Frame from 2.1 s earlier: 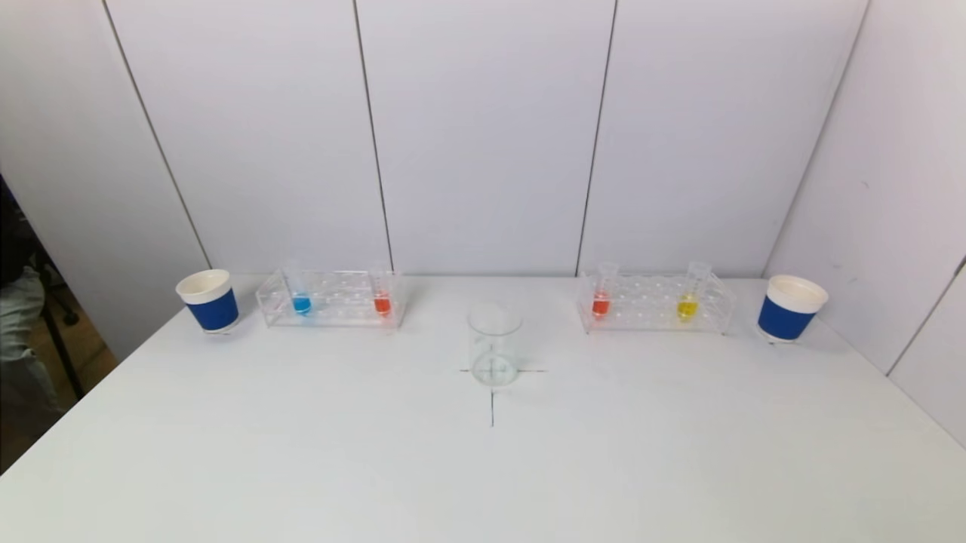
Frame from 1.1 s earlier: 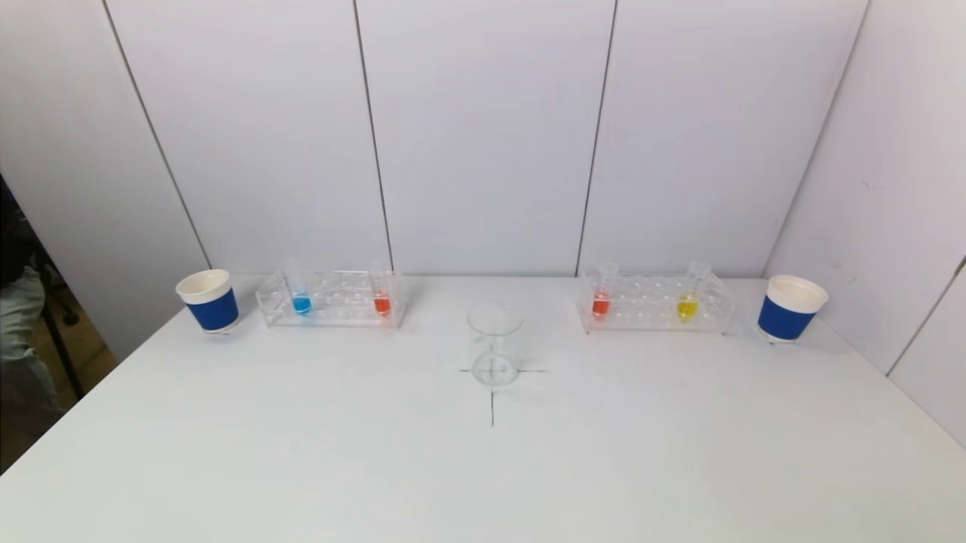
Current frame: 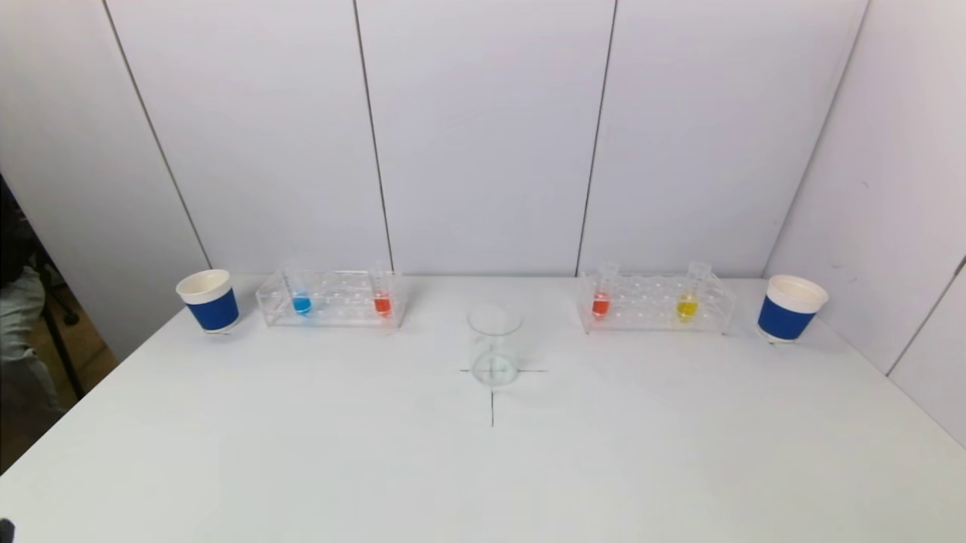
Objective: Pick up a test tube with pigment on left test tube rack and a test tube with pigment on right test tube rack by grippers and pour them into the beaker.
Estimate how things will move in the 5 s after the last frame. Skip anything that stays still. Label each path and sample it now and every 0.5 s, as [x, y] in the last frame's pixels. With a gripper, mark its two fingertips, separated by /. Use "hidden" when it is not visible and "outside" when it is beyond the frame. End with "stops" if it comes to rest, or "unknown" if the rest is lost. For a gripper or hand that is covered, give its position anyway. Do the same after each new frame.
robot's left gripper: outside outside/[82, 275] [142, 233]/[229, 235] [218, 249]/[283, 253] [240, 265]/[297, 268] [250, 268]/[305, 271] [254, 271]/[307, 274] [255, 265]/[309, 268] [260, 259]/[312, 263] stops

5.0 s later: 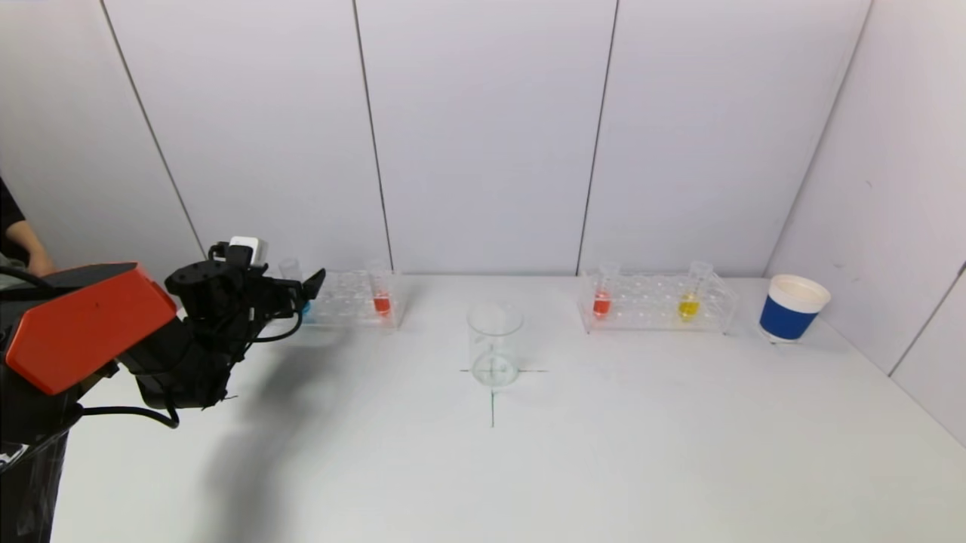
test tube with blue pigment: [297, 290] [297, 290] [297, 290] [297, 290] [297, 290] [296, 289] [293, 283] [283, 255] [280, 207] [325, 161] [405, 158]
robot's left gripper: [264, 262]/[317, 265] [266, 263]/[318, 266] [266, 263]/[318, 266] [271, 262]/[312, 265] [286, 263]/[298, 264] [286, 263]/[298, 264] [283, 257]/[295, 258] [270, 228]/[283, 228] [265, 169]/[280, 170] [322, 119]/[337, 120] [415, 125]/[429, 128]

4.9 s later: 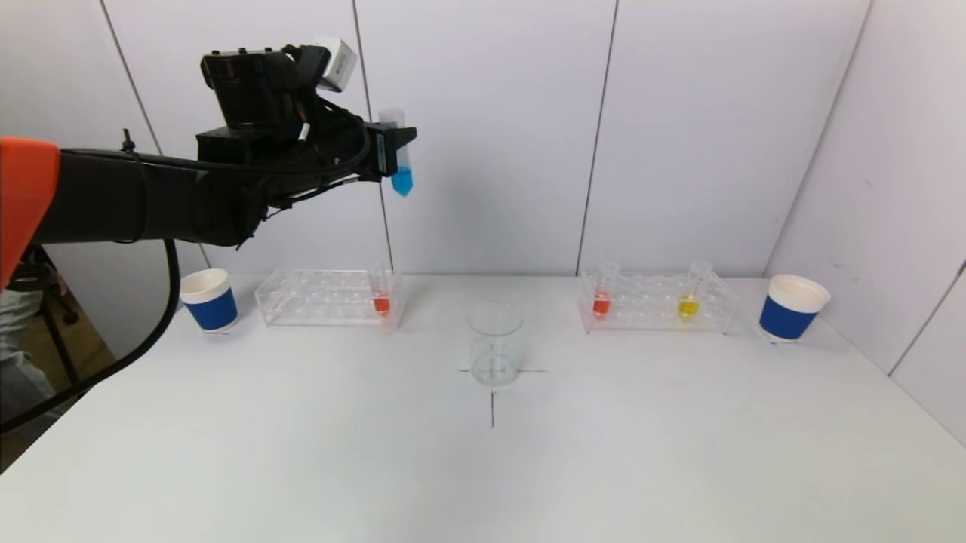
test tube with blue pigment: [397, 152] [454, 196] [472, 240] [472, 251] [475, 256] stops
robot's left gripper: [404, 119]/[417, 122] [468, 170]/[478, 177] [485, 215]/[492, 226] [487, 232]/[491, 246] [491, 235]/[493, 251] [489, 245]/[489, 262] [486, 247]/[483, 263] [492, 245]/[489, 261] stops

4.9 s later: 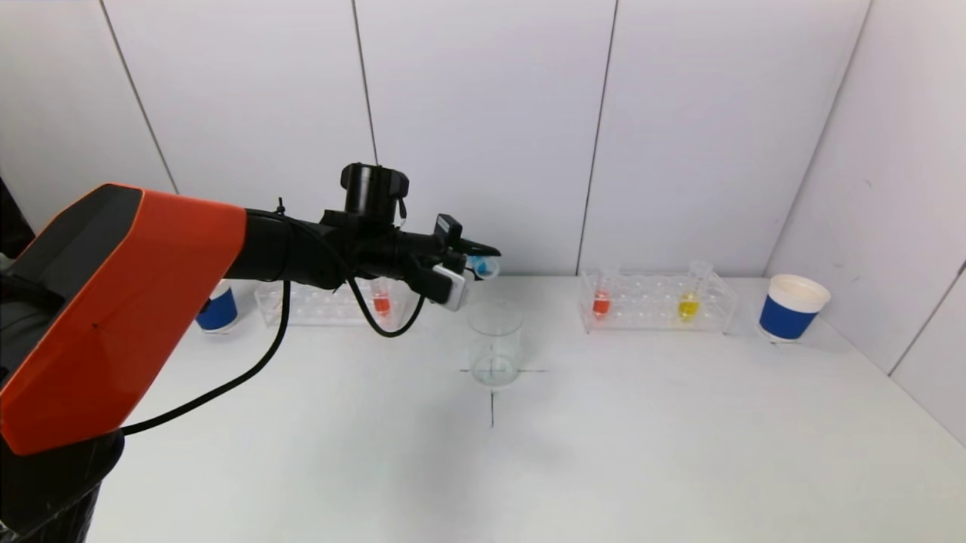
test tube with blue pigment: [477, 259] [477, 255] [479, 250] [480, 249] [480, 247] [479, 241] [478, 236] [468, 215] [414, 151] [325, 86] [196, 63]
robot's left gripper: [497, 248]/[493, 262] [497, 243]/[492, 257] [499, 234]/[494, 248] [500, 235]/[495, 248] [501, 231]/[495, 244] [502, 223]/[496, 235] [501, 228]/[495, 240] [486, 196]/[485, 212] [439, 115]/[446, 132] [317, 33]/[337, 41] [176, 18]/[200, 21]

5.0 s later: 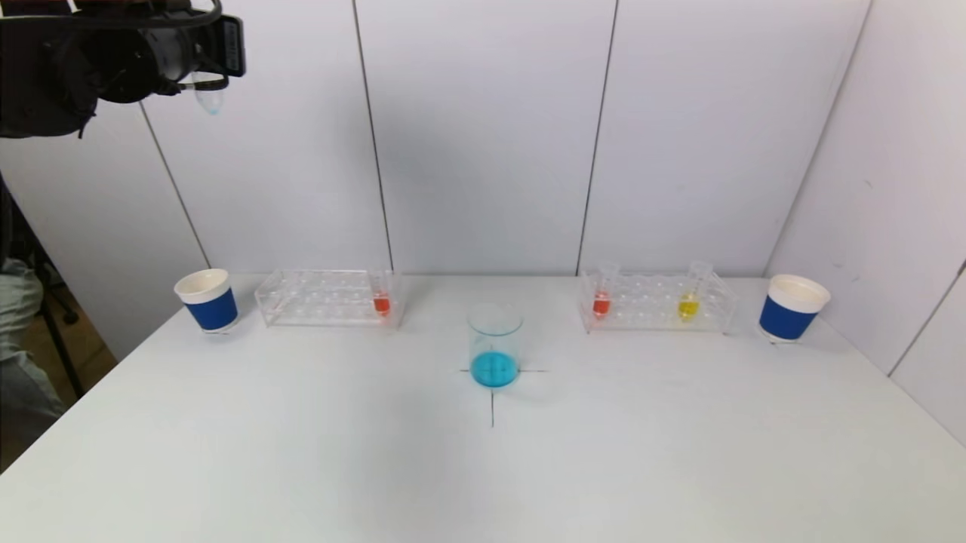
test tube with blue pigment: [196, 63] [111, 107] [130, 148] [173, 200] [193, 234] [200, 264] [202, 276] [203, 282] [204, 287] stops
robot's left gripper: [176, 18]/[200, 21] [94, 74]/[117, 74] [113, 121]/[133, 120] [160, 182]/[177, 180] [175, 213]/[191, 211] [181, 235]/[196, 233] [179, 248]/[195, 245] [180, 250]/[195, 248] [178, 250]/[200, 247] [156, 249]/[217, 240] [127, 214]/[202, 205]

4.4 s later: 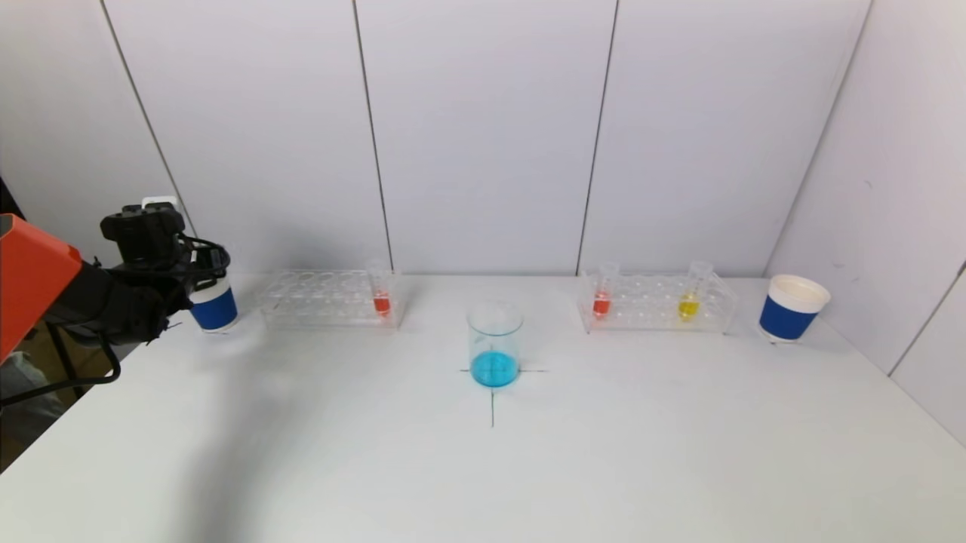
robot's left gripper: [160, 251]/[215, 243] [135, 223]/[206, 214] [72, 176]/[169, 168] outside/[62, 229] outside outside/[2, 535] outside outside outside outside outside

